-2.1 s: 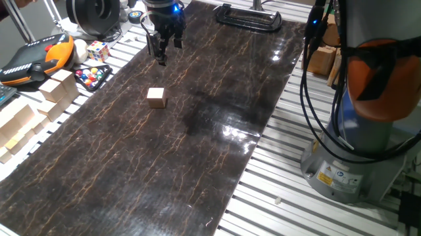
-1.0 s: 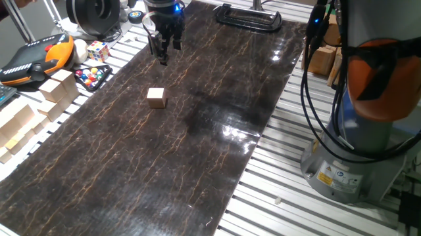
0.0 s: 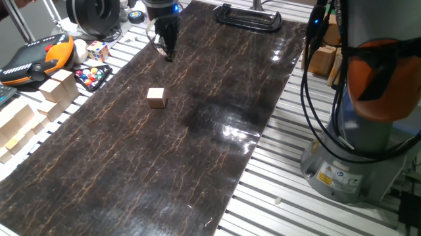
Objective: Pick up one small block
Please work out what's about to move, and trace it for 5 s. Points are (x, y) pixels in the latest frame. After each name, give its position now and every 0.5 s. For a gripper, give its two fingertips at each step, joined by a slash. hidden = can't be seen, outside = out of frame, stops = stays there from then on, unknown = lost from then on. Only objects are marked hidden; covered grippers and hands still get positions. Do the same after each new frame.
gripper: (171, 59)/(171, 59) (167, 62)/(167, 62) (163, 65)/(163, 65) (161, 68)/(161, 68) (159, 74)/(159, 74) (159, 78)/(159, 78) (160, 84)/(160, 84) (161, 85)/(161, 85) (161, 86)/(161, 86) (161, 86)/(161, 86) (159, 90)/(162, 83)

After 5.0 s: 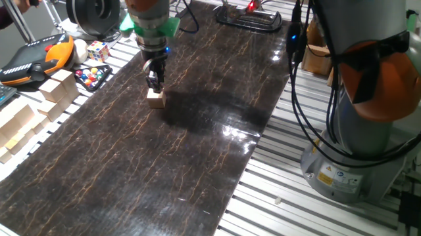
small wooden block: (157, 98) (157, 98) (157, 98) (157, 98) (157, 98) (157, 97) (157, 96) (157, 95) (155, 84) (154, 74) (155, 67)
gripper: (159, 90)/(162, 83) (156, 96)/(161, 81) (152, 99)/(158, 82) (151, 102)/(158, 85) (155, 105)/(161, 88) (156, 105)/(161, 89) (158, 104)/(161, 93) (158, 100)/(161, 90) (155, 91)/(160, 80) (150, 80)/(157, 69) (149, 71)/(159, 61)

